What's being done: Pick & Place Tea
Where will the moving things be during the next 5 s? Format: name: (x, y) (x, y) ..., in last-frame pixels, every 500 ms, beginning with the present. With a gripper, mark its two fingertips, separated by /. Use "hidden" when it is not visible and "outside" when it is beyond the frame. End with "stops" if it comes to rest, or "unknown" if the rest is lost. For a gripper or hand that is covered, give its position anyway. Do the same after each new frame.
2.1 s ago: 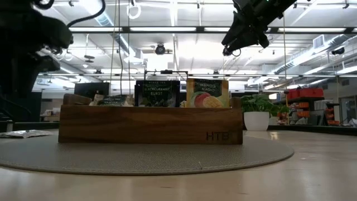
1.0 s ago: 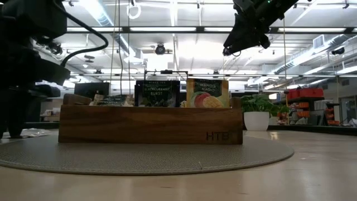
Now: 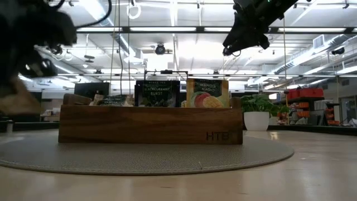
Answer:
beige vanilla tea packet: (13, 99) (60, 61) (106, 23) (141, 0) (159, 0) (174, 0) hidden hidden (189, 2) (185, 2) (178, 1)
robot's left gripper: (2, 88)/(2, 88) (49, 5)/(49, 5) outside outside outside outside outside outside (167, 5)/outside (171, 11)/(171, 1) (169, 6)/(169, 6)
robot's right gripper: (223, 46)/(229, 53) (206, 11)/(207, 21) outside outside outside outside outside outside (194, 2)/(194, 2) (191, 2)/(191, 2) outside/(193, 2)

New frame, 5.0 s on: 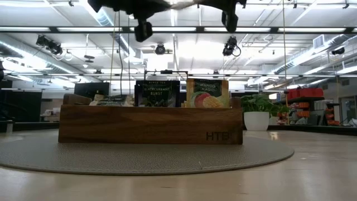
beige vanilla tea packet: (178, 1) (137, 18) (113, 47) (106, 90) (108, 100) (108, 102) (107, 105) stops
robot's left gripper: (169, 6)/(169, 6) (129, 15)/(129, 15) (106, 36)/(106, 36) (101, 77)/(101, 76) (105, 91)/(105, 90) (106, 88)/(105, 87) (109, 77)/(107, 65) (130, 30)/(130, 29) outside (104, 15)/(103, 15) (94, 20)/(94, 19)
robot's right gripper: outside/(193, 2) outside/(211, 10) (213, 10)/(216, 20) (214, 13)/(217, 22) (214, 12)/(217, 22) (218, 21)/(222, 31) (219, 22)/(222, 30) (217, 14)/(217, 14) (233, 5)/(233, 5) (255, 28)/(255, 28) (267, 37)/(267, 37)

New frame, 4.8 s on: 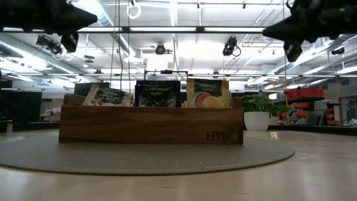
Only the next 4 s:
robot's left gripper: (98, 19)/(98, 19) (90, 22)/(90, 21) (84, 17)/(83, 16) (85, 41)/(84, 40) (84, 44)/(83, 43) (83, 48)/(83, 48) stops
robot's right gripper: (261, 32)/(261, 32) (272, 41)/(272, 41) (280, 54)/(280, 54) (279, 68)/(279, 68) stops

